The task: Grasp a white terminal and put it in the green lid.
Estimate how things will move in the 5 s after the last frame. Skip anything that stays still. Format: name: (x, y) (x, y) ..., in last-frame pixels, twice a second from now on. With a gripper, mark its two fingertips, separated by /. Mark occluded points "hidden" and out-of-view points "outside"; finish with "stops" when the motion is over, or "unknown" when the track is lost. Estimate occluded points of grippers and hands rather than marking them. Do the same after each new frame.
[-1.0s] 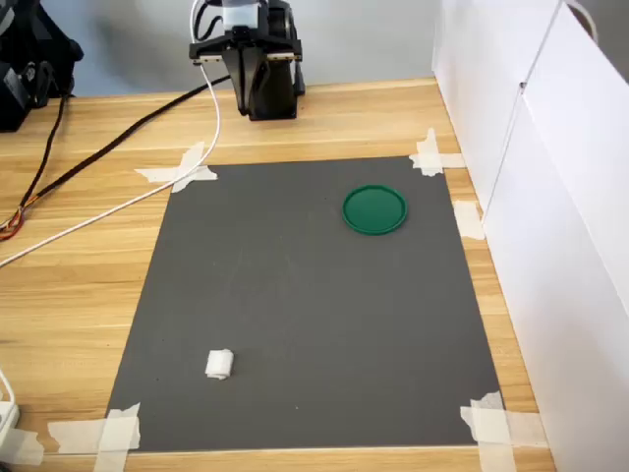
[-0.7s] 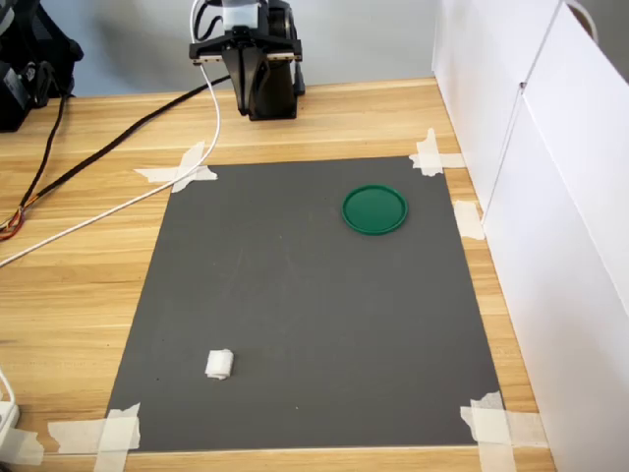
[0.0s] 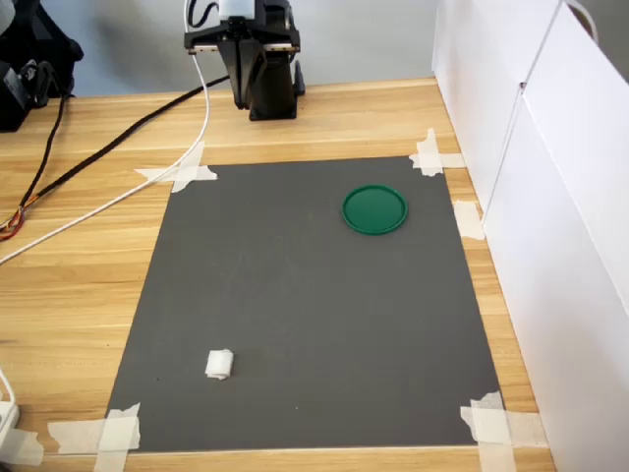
gripper: (244, 109)/(243, 109) (216, 108)/(216, 108) (186, 143)/(186, 143) (174, 208)/(174, 208) (127, 242)/(127, 242) (161, 283)/(140, 291) (215, 278)/(131, 311) (220, 308)/(142, 333) (243, 330)/(173, 345) (247, 348)/(179, 361) (253, 360)/(187, 373)

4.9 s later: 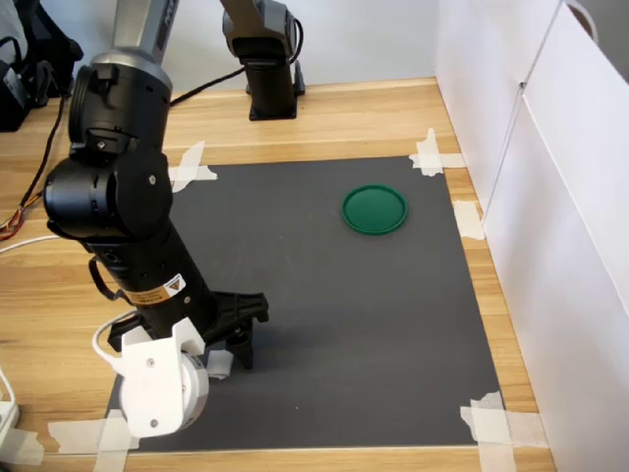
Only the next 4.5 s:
white terminal block: (219, 364) (219, 364) (217, 362) (287, 283) (354, 183) (376, 185) (373, 198) (371, 204) stops
gripper: (253, 359)/(187, 372) (249, 364)/(191, 375) (235, 364)/(208, 370) (305, 269)/(278, 284) (362, 181)/(344, 196) (384, 183)/(370, 198) (383, 193)/(369, 209) (393, 170)/(367, 197) (276, 63)/(275, 63) (240, 19)/(240, 19)

